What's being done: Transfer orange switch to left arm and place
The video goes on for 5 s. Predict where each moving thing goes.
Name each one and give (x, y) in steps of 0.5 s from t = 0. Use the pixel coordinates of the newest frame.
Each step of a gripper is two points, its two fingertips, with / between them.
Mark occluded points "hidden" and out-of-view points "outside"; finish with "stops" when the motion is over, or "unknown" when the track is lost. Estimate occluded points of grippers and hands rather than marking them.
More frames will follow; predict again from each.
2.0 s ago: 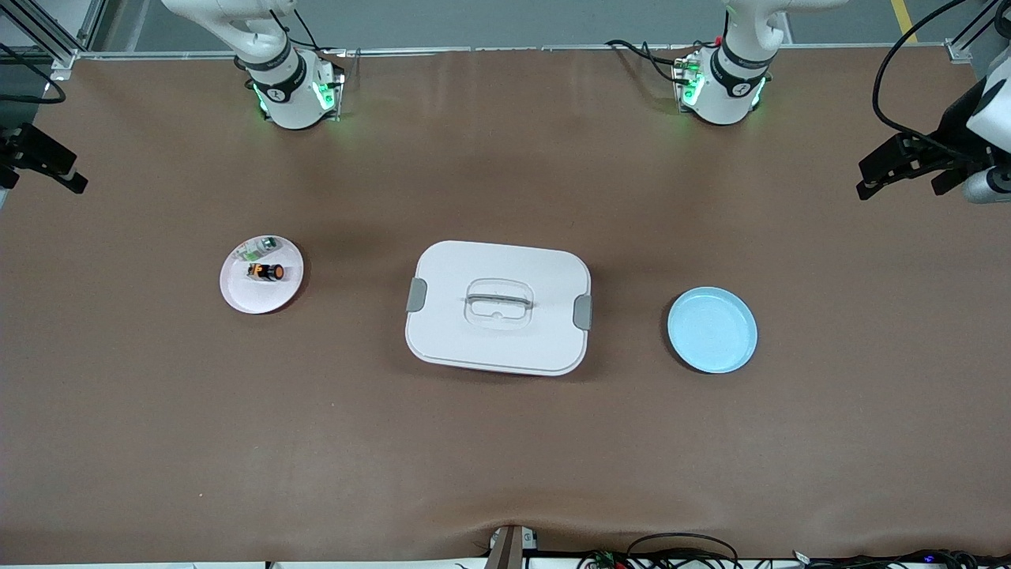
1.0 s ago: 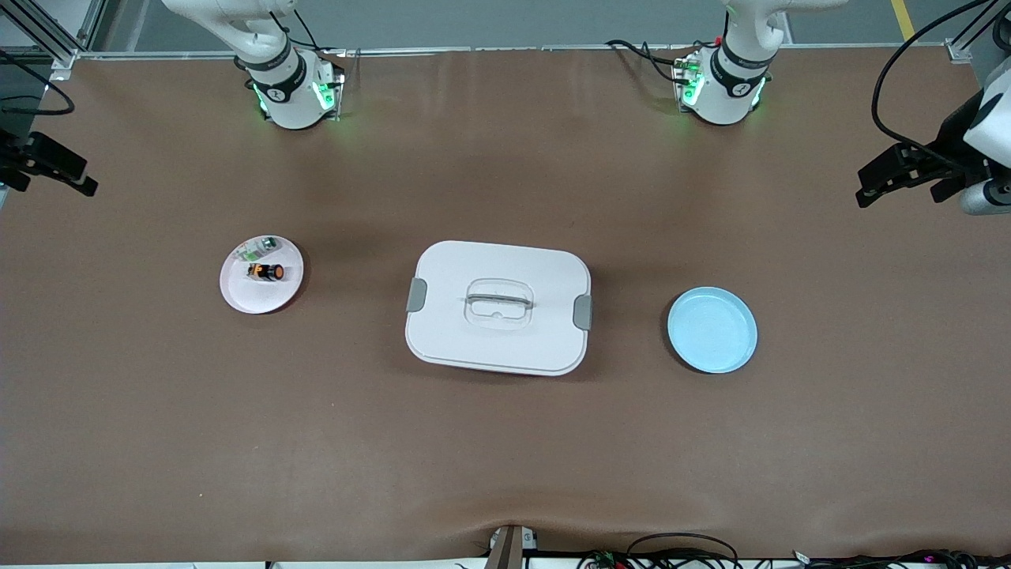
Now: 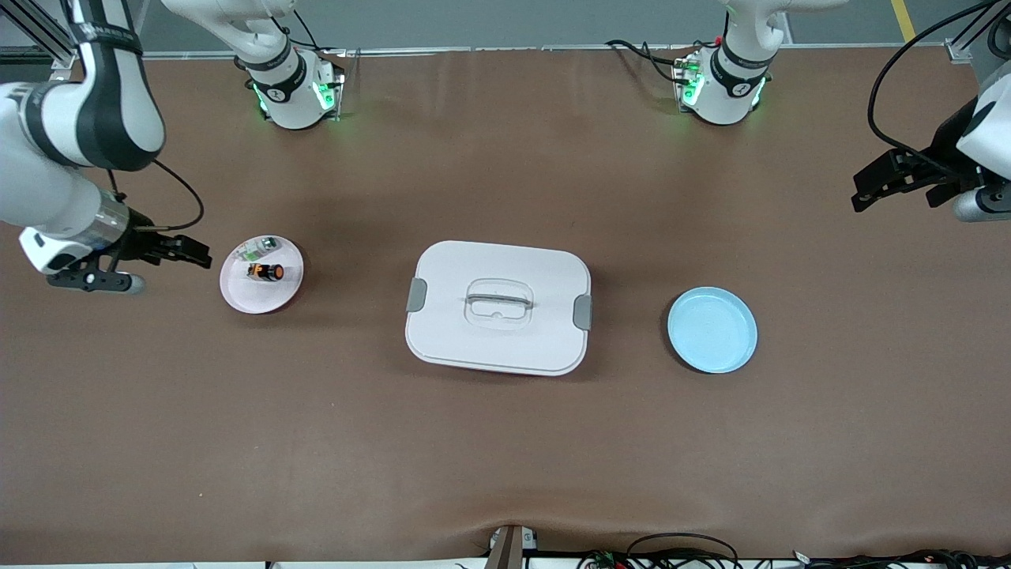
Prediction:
robot's left gripper: (857, 206)/(926, 202) (855, 205)/(923, 201) (842, 203)/(911, 201) (844, 203)/(913, 200) (844, 203)/(913, 200) (844, 203)/(913, 200) (842, 203)/(911, 200) (841, 203)/(909, 200) stops
robot's right gripper: (160, 260)/(206, 263) (199, 270)/(241, 273) (218, 272)/(257, 276) (227, 268)/(265, 270) (232, 270)/(271, 273) (238, 276)/(275, 278) (240, 275)/(278, 278) (245, 275)/(281, 277) (242, 272)/(279, 273) (250, 272)/(278, 273) (253, 272)/(281, 272)

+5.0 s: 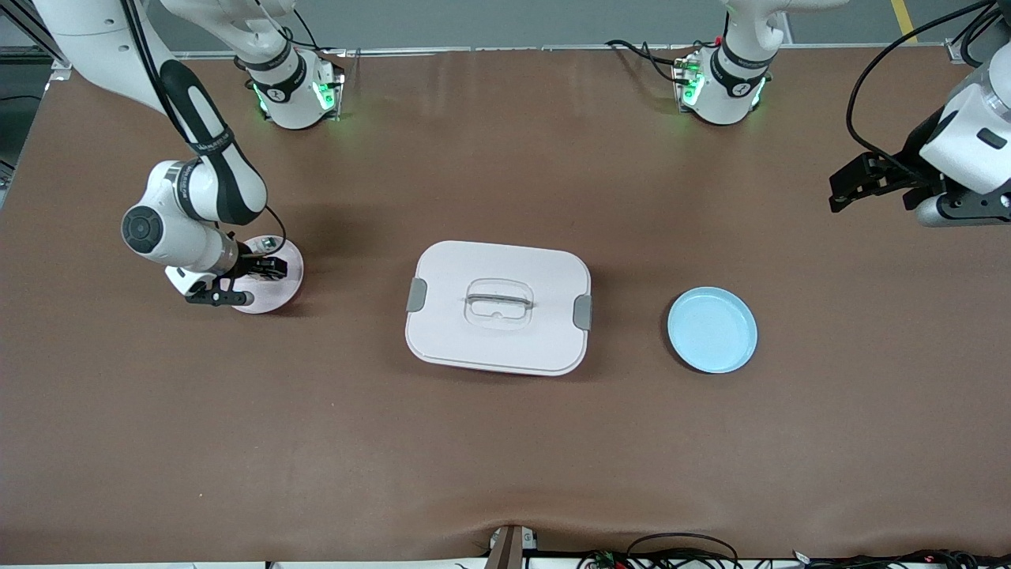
orange and black switch: (269, 270) (256, 251) (275, 230) (333, 207) (389, 203) (453, 205) (500, 207) stops
robot's left gripper: (835, 207)/(903, 204) (833, 207)/(901, 205) (821, 212)/(888, 212) (799, 214)/(860, 217) (778, 226)/(834, 231) (742, 214)/(790, 224) (648, 198)/(700, 217) (587, 187)/(631, 210) (545, 179)/(585, 202) (521, 182)/(556, 203) (490, 200)/(523, 218)
robot's right gripper: (253, 272)/(281, 272) (236, 253)/(267, 252) (241, 231)/(276, 235) (310, 197)/(344, 211) (380, 194)/(406, 220) (455, 196)/(472, 231) (503, 197)/(517, 236) stops

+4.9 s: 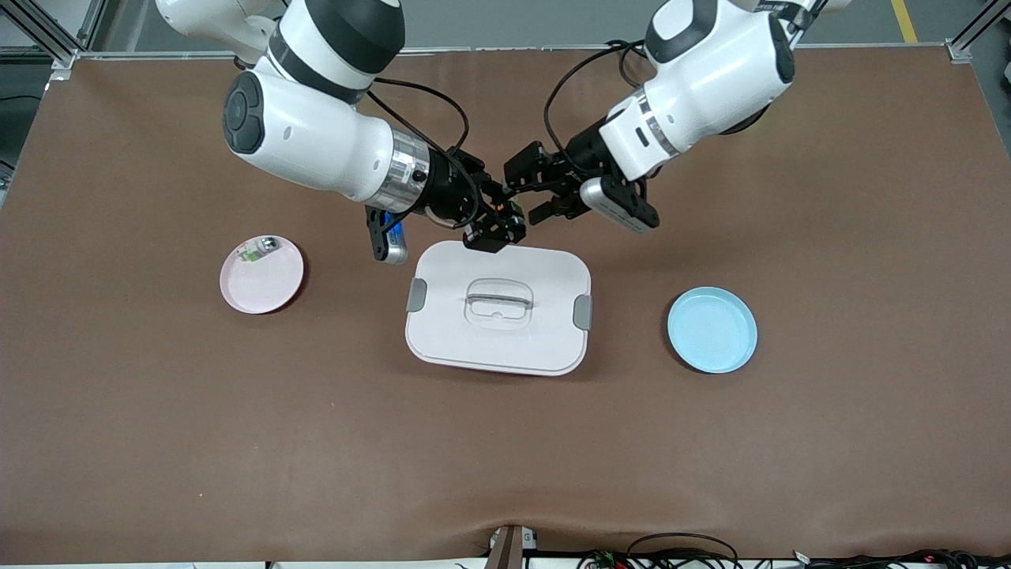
orange and black switch: (507, 207) (509, 207) (512, 208) (567, 242) (626, 272) (689, 299) (753, 326) (759, 341) (742, 339) (726, 331) (716, 326)
robot's left gripper: (494, 200)/(528, 218) (485, 207)/(504, 216) (486, 207)/(505, 217) (527, 224)/(547, 233) (623, 254)/(644, 263) (706, 285)/(725, 297) (756, 308)/(772, 324) (772, 333)/(781, 352) (752, 333)/(755, 352) (729, 321)/(729, 339) (724, 314)/(725, 331)
robot's right gripper: (508, 196)/(521, 235) (509, 197)/(523, 236) (510, 198)/(523, 236) (504, 191)/(522, 242) (472, 190)/(498, 235) (365, 181)/(403, 210) (283, 193)/(330, 205) (160, 221)/(208, 224) (70, 196)/(126, 199) (17, 188)/(79, 192) outside/(63, 193)

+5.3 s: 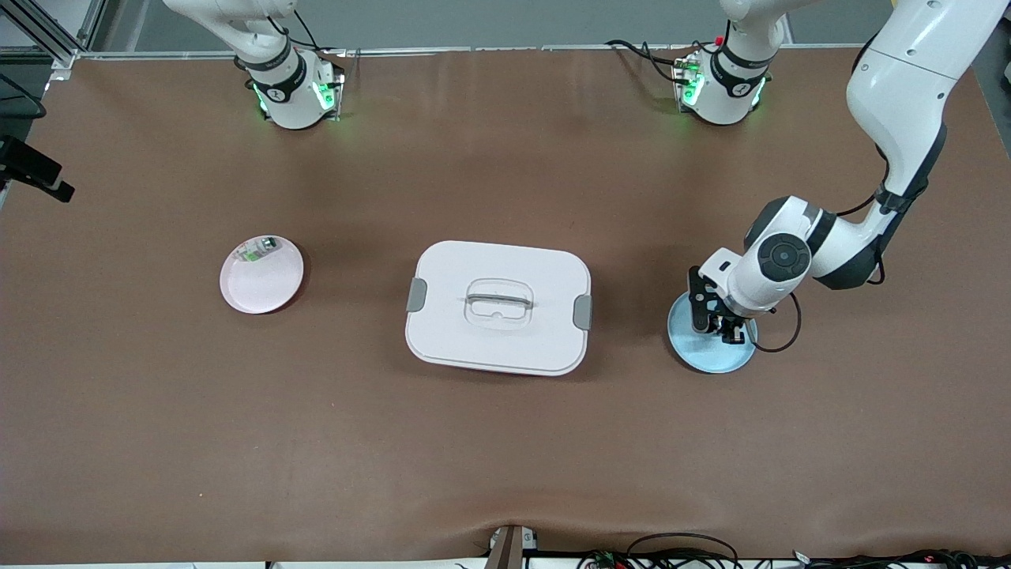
robot's left gripper: (720, 311)/(722, 332) (730, 315)/(741, 357) (743, 326)/(779, 364) (746, 316)/(801, 333) (764, 311)/(823, 317) (815, 312)/(880, 316) (849, 235)/(921, 235) (869, 185)/(940, 185) (856, 171)/(926, 172) stops
robot's right gripper: (4, 190)/(69, 196) (21, 191)/(83, 197) (30, 186)/(93, 191) (30, 185)/(93, 190) (34, 183)/(97, 187) (33, 181)/(97, 185) (33, 180)/(96, 184) (23, 177)/(88, 181) (25, 176)/(91, 178) (13, 171)/(81, 172) (7, 169)/(76, 169)

